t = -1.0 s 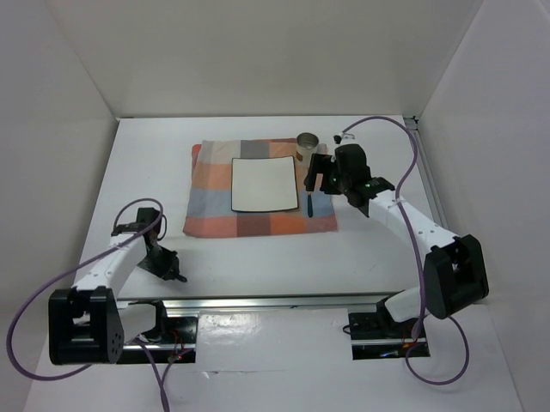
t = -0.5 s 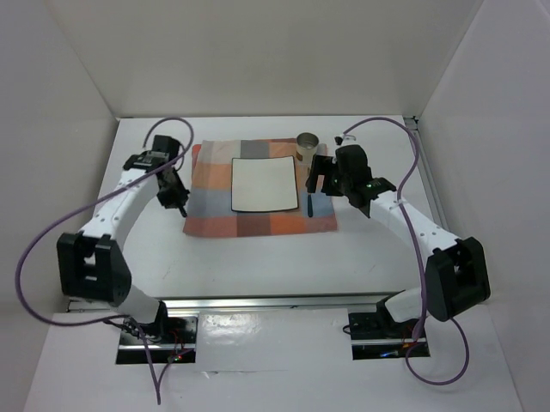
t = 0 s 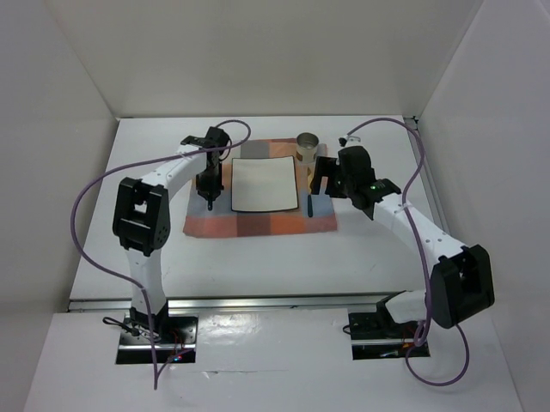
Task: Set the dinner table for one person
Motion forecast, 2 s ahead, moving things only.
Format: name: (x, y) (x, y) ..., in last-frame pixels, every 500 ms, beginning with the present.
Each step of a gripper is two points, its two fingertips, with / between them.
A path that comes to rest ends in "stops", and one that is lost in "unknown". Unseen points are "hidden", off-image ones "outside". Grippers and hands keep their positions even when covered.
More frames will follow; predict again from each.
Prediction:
robot's left gripper: (207, 198)/(213, 198) (210, 205)/(215, 205) (210, 208)/(217, 208) (202, 187)/(224, 188) (192, 158)/(217, 156)
robot's right gripper: (313, 185)/(339, 187) (316, 184)/(343, 187) (317, 185)/(343, 188) (319, 183)/(346, 186) (325, 173)/(353, 181)

